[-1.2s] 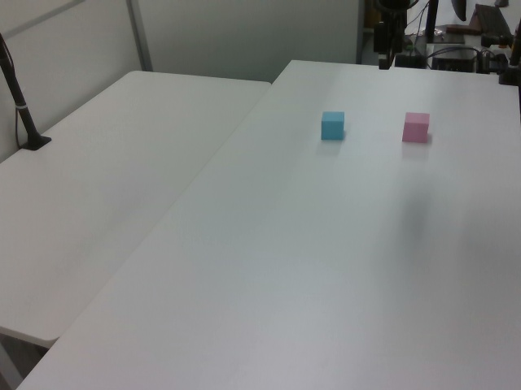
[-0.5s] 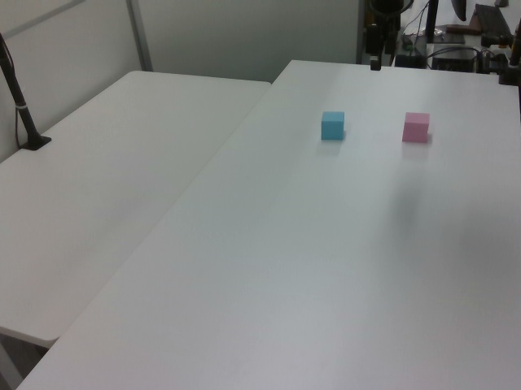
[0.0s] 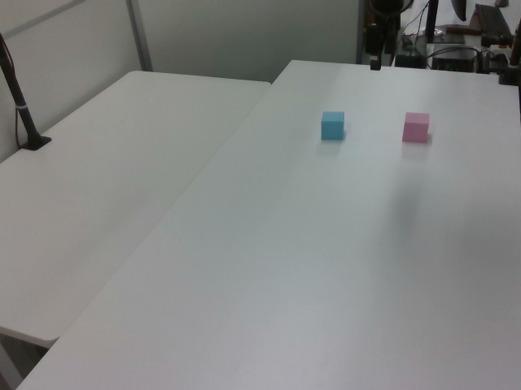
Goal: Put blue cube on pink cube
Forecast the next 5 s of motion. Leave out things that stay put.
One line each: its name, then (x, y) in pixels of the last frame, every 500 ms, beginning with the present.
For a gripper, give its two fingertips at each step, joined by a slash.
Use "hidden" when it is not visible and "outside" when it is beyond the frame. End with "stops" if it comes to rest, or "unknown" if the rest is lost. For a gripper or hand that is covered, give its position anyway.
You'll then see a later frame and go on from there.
blue cube: (333, 126) (333, 126) (333, 126) (333, 126) (333, 126) (333, 126) (333, 126) (333, 126) (333, 126) (331, 120) (332, 108)
gripper: (389, 54)/(376, 70) (389, 54)/(376, 70) (390, 50)/(376, 66) (390, 50)/(376, 65) (389, 50)/(376, 65) (380, 47)/(366, 62) (354, 60)/(341, 75) (348, 80)/(339, 98) (345, 107)/(337, 125) (339, 117)/(332, 134) (334, 106)/(328, 117)

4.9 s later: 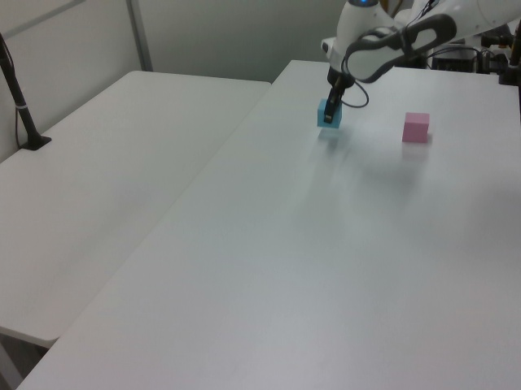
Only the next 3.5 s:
blue cube: (330, 114) (352, 68) (395, 86) (419, 98) (418, 103) (420, 108) stops
gripper: (334, 111)/(329, 122) (358, 66)/(351, 75) (398, 84)/(395, 93) (423, 95)/(421, 104) (422, 99)/(419, 110) (423, 94)/(419, 109) (420, 44)/(412, 56) (401, 41)/(395, 55)

